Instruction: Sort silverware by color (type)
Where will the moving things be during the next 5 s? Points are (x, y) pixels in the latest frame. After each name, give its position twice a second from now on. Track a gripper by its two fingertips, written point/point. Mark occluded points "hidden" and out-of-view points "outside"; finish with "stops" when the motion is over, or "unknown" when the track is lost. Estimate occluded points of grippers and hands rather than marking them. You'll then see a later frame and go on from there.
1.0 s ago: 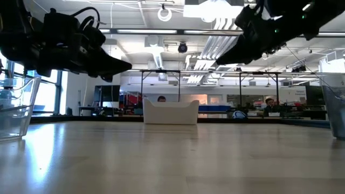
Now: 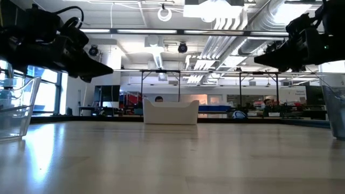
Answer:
robot's left gripper: (114, 71)/(114, 71) (105, 67)/(105, 67) (91, 48)/(91, 48) (95, 56)/(95, 56) (96, 59)/(96, 59) stops
robot's right gripper: (254, 59)/(254, 59) (263, 56)/(263, 56) (264, 52)/(264, 52) (263, 54)/(263, 54) stops

